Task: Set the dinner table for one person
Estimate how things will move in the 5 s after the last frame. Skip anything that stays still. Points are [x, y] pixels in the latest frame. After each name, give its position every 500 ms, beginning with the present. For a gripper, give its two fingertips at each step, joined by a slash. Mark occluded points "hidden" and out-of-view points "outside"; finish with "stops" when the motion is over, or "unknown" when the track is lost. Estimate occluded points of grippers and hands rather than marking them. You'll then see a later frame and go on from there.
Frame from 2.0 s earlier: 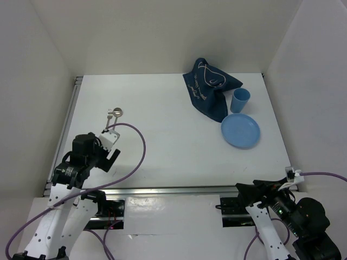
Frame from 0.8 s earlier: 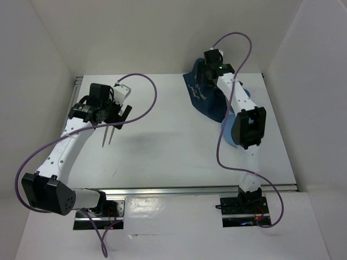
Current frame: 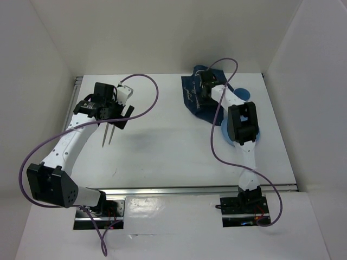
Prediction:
navy cloth placemat: [205, 95] [166, 134] [169, 154] [168, 154] [165, 151] [164, 144] [164, 133] [164, 144] [166, 143] [172, 139] [173, 138]
robot's left gripper: [109, 114]/[125, 123] [111, 115]/[127, 123] [130, 119]/[143, 127] [134, 128]/[142, 133] [138, 130]/[138, 130] [132, 118]/[132, 118] [123, 113]/[123, 113] [125, 122]/[125, 122] [127, 121]/[127, 121] [126, 111]/[136, 117] [115, 102]/[128, 109]
robot's right gripper: [203, 106]/[203, 106] [181, 138]/[181, 138] [178, 138]/[195, 133] [199, 137]/[214, 138] [193, 145]/[207, 143] [204, 140]/[204, 140] [213, 152]/[214, 153] [198, 124]/[210, 128] [202, 118]/[202, 118] [207, 112]/[207, 112] [203, 114]/[217, 119]

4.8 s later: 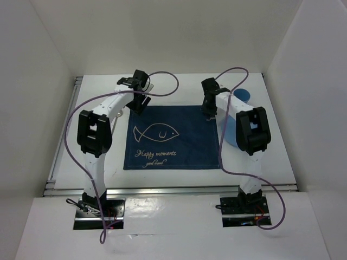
blue plate: [240, 131] [240, 131] [240, 131] [240, 131] [242, 123] [222, 100] [182, 104] [168, 137] stops
robot's left gripper: [125, 107]/[136, 114] [103, 123]/[117, 129] [105, 124]/[118, 131] [102, 122]/[115, 129] [101, 121]/[115, 127] [103, 121]/[116, 127] [99, 120]/[113, 125] [99, 125]/[113, 130] [99, 125]/[112, 130] [102, 127]/[112, 131] [109, 124]/[117, 127]
robot's right gripper: [205, 115]/[207, 115] [222, 136]/[235, 149] [233, 137]/[236, 154] [237, 145]/[237, 148] [245, 147]/[245, 147] [247, 102]/[247, 102] [191, 118]/[191, 118] [185, 140]/[185, 140] [186, 138]/[186, 138] [185, 134]/[196, 135] [189, 120]/[201, 121]

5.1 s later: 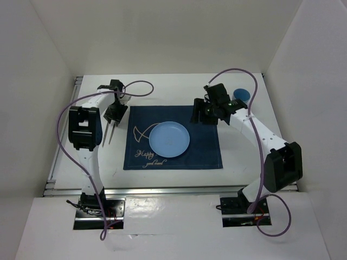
metal spoon: [114, 125] [116, 125] [118, 120] [120, 107] [122, 106] [122, 107] [129, 106] [165, 101] [190, 122] [202, 136] [203, 138]
robot's left gripper: [111, 123]/[117, 126] [116, 125]/[116, 125] [121, 124]/[121, 124] [119, 104]/[119, 104] [124, 105]/[124, 105] [124, 107]/[124, 107] [125, 108]/[125, 108] [108, 98]/[119, 97] [99, 111]/[111, 110] stops
robot's right gripper: [191, 122]/[202, 123] [197, 114]/[209, 115] [188, 118]/[199, 118] [143, 130]/[153, 126] [120, 124]/[129, 120] [123, 121]/[124, 121] [123, 123]/[123, 123] [169, 112]/[169, 112] [201, 143]/[201, 143] [199, 147]/[199, 148] [199, 145]/[203, 148]

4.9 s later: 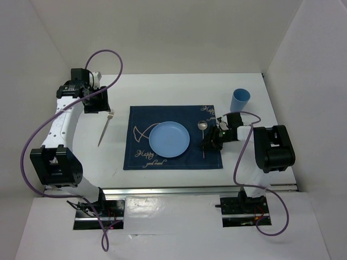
blue cup: [240, 101] [240, 101] [240, 101] [240, 101] [240, 101] [240, 101] [240, 101] [240, 101] [240, 101] [239, 100] [227, 97]
metal fork: [106, 127] [106, 127] [106, 127] [105, 127] [107, 127] [118, 130] [135, 139] [138, 140] stops
robot's left gripper: [98, 111]/[110, 110] [97, 111]/[108, 110] [98, 125]/[108, 129] [103, 123]/[109, 125] [106, 126]/[106, 126] [125, 126]/[125, 126] [136, 135]/[136, 135] [140, 138]/[140, 138] [136, 136]/[143, 136] [131, 115]/[138, 116] [123, 112]/[130, 114]
robot's right gripper: [198, 145]/[202, 148] [201, 143]/[206, 148] [202, 139]/[209, 143] [205, 135]/[211, 139] [207, 135]/[214, 139] [210, 132]/[217, 136] [213, 131]/[220, 135] [213, 132]/[221, 136] [213, 131]/[223, 136] [242, 97]/[256, 106] [244, 102]/[250, 105]

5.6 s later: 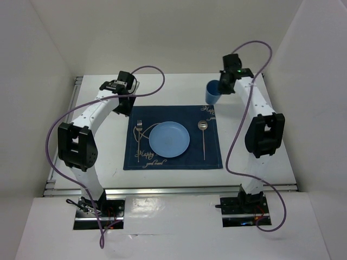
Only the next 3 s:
blue cup: [214, 92] [199, 102] [192, 108] stops
robot's left gripper: [120, 113]/[126, 115] [119, 114]/[125, 116] [119, 116]/[126, 118] [117, 116]/[123, 118] [99, 122]/[106, 123] [66, 117]/[73, 115] unknown
robot's right gripper: [222, 93]/[223, 93] [201, 101]/[201, 101] [198, 107]/[202, 107] [207, 86]/[223, 90] [244, 123]/[259, 133] [256, 113]/[272, 126] unknown

